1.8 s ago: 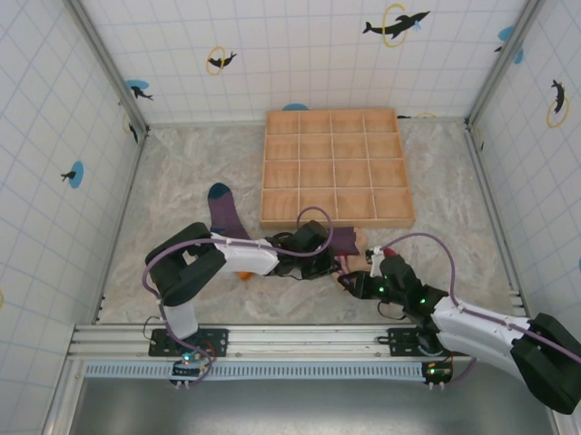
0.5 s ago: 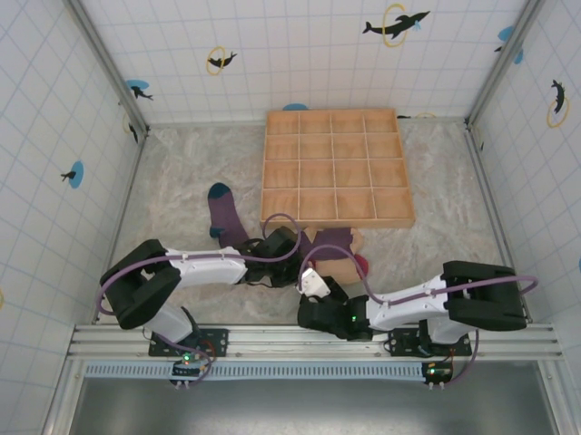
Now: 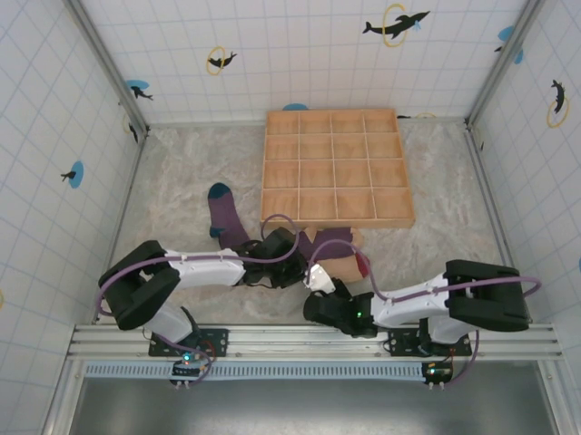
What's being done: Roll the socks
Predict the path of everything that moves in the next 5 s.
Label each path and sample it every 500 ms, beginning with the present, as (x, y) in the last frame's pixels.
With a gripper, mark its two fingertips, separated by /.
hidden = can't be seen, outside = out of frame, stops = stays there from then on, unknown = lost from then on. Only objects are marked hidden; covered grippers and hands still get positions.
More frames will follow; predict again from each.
tan sock with red toe: (340, 270) (345, 270) (350, 270) (353, 271) (355, 272) (354, 272) (353, 273) (352, 273) (351, 275) (347, 274) (343, 273)
robot's left gripper: (301, 277)/(312, 270) (296, 270)/(317, 258) (302, 272)/(319, 263) (309, 273)/(326, 265) (324, 274)/(338, 268) (333, 272)/(340, 269) (336, 269)/(339, 269) (323, 268)/(326, 268) (324, 271)/(327, 270) (319, 272)/(322, 271) (311, 274)/(314, 272)
robot's right gripper: (315, 285)/(317, 284) (324, 288)/(326, 286) (333, 280)/(334, 280) (341, 281)/(342, 282) (343, 282)/(345, 282) (344, 282)/(346, 282) (345, 277)/(358, 280) (365, 259)/(383, 261) (366, 276)/(372, 277) (361, 262)/(362, 262) (345, 251)/(361, 248)

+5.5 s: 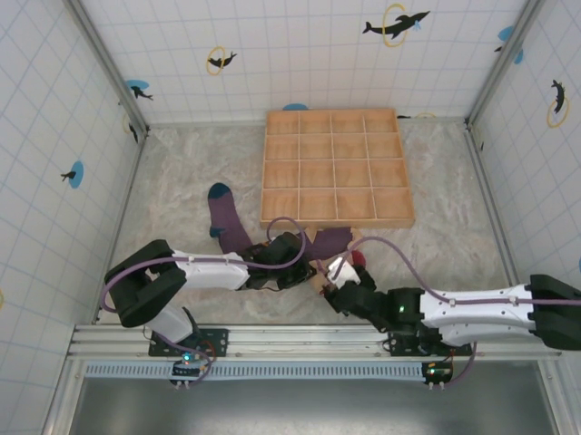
tan sock with red toe: (338, 271) (338, 271) (338, 270) (342, 268) (347, 266) (350, 266) (352, 266) (353, 266) (340, 268) (325, 269) (327, 268)
robot's left gripper: (311, 274)/(314, 273) (312, 275)/(315, 274) (313, 275)/(316, 274) (315, 275)/(318, 274) (311, 273)/(331, 263) (314, 275)/(331, 268) (327, 272)/(339, 266) (336, 267)/(339, 266) (312, 270)/(315, 268) (302, 274)/(305, 272) (305, 275)/(307, 273)
robot's right gripper: (325, 285)/(345, 267) (314, 295)/(330, 276) (318, 288)/(325, 282) (324, 287)/(326, 285) (331, 285)/(334, 283) (336, 281)/(339, 280) (340, 281)/(343, 282) (344, 281)/(346, 282) (334, 284)/(350, 277) (314, 297)/(328, 279) (308, 291)/(318, 276)

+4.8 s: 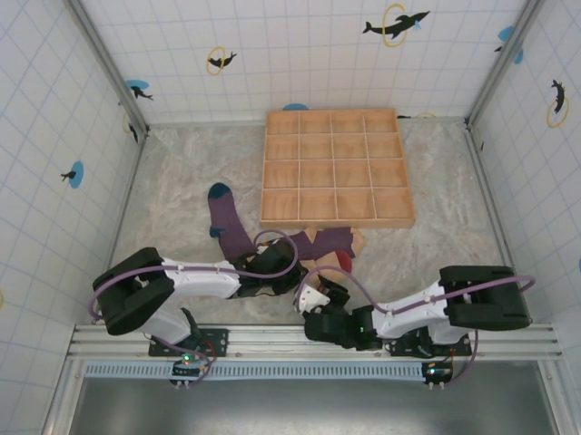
tan sock with red toe: (326, 268) (330, 268) (335, 265) (338, 267) (342, 267) (347, 267) (347, 266) (335, 266) (324, 267) (323, 267) (328, 265)
robot's left gripper: (304, 275)/(306, 273) (306, 275)/(309, 273) (299, 278)/(318, 262) (296, 275)/(317, 261) (310, 274)/(326, 266) (321, 272)/(334, 266) (335, 267)/(335, 266) (317, 267)/(319, 266) (302, 270)/(304, 268) (302, 271)/(304, 270) (295, 274)/(315, 264)
robot's right gripper: (306, 295)/(320, 276) (313, 282)/(314, 281) (318, 281)/(320, 279) (327, 281)/(329, 280) (334, 276)/(336, 276) (339, 275)/(340, 276) (341, 273)/(345, 274) (334, 279)/(351, 274) (311, 293)/(327, 275) (306, 288)/(318, 274) (319, 280)/(320, 278)

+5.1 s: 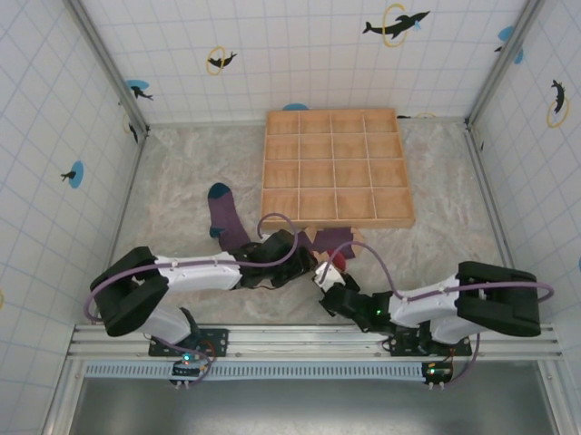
tan sock with red toe: (329, 265) (332, 262) (337, 261) (341, 260) (339, 263) (337, 266) (338, 266) (340, 266) stops
robot's left gripper: (294, 274)/(316, 262) (297, 270)/(317, 259) (309, 270)/(327, 263) (326, 264)/(336, 260) (334, 262)/(335, 261) (324, 268)/(326, 268) (322, 268)/(325, 268) (315, 270)/(334, 265) (320, 271)/(337, 267) (334, 266)/(338, 265) (335, 266)/(337, 265)
robot's right gripper: (321, 281)/(322, 279) (332, 276)/(333, 275) (336, 273)/(338, 273) (341, 272)/(343, 272) (343, 275)/(355, 277) (328, 279)/(347, 269) (329, 273)/(335, 270) (344, 270)/(346, 270) (345, 270)/(347, 271) (344, 270)/(349, 271) (342, 269)/(359, 274)

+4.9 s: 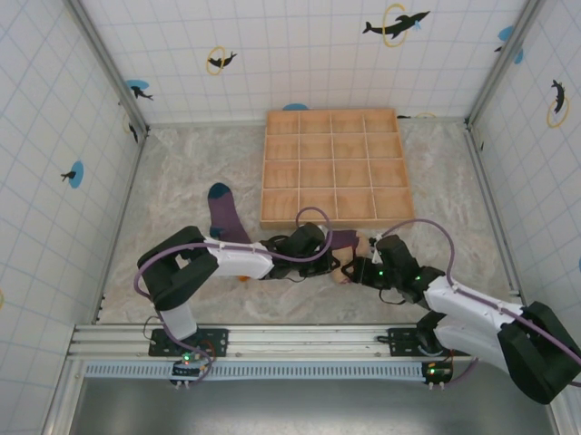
tan sock with red toe: (344, 265) (344, 265) (347, 260) (360, 225) (381, 207) (387, 204) (385, 203) stops
purple sock with striped cuff: (318, 249) (318, 249) (318, 249) (318, 250) (318, 250) (318, 250) (319, 250) (321, 250) (332, 250) (350, 254) (351, 255)
robot's left gripper: (335, 266)/(337, 265) (336, 266)/(338, 265) (326, 267)/(345, 264) (326, 238)/(346, 234) (291, 236)/(313, 235) (283, 242)/(304, 241) (285, 244)/(305, 242) (285, 250)/(304, 249) (297, 251)/(314, 247) (320, 257)/(336, 249) (302, 245)/(321, 240)
robot's right gripper: (343, 269)/(356, 273) (340, 269)/(353, 272) (346, 271)/(348, 271) (358, 231)/(361, 232) (381, 208)/(384, 208) (390, 206)/(393, 206) (383, 208)/(385, 208) (377, 205)/(388, 209) (372, 188)/(401, 194) (365, 206)/(398, 207) (350, 245)/(383, 241)

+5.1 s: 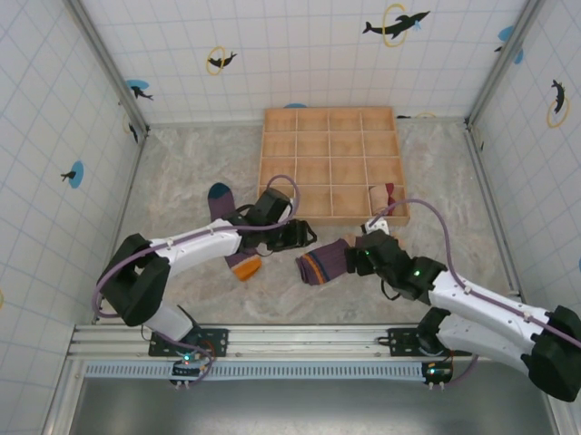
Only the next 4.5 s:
purple sock with striped cuff: (350, 255) (351, 255) (351, 256) (355, 256) (357, 256) (356, 256) (357, 255) (359, 253) stops
robot's left gripper: (297, 243)/(316, 239) (291, 265)/(306, 264) (303, 276)/(309, 275) (314, 285)/(316, 285) (301, 273)/(324, 265) (284, 264)/(309, 256) (282, 267)/(306, 258) (287, 268)/(307, 261) (298, 275)/(313, 269) (311, 266)/(319, 262)
robot's right gripper: (346, 250)/(377, 245) (330, 277)/(352, 264) (330, 291)/(347, 277) (330, 295)/(345, 281) (324, 298)/(343, 282) (309, 291)/(329, 277) (317, 280)/(324, 276) (323, 275)/(324, 274) (325, 271)/(325, 271) (326, 271)/(327, 271)

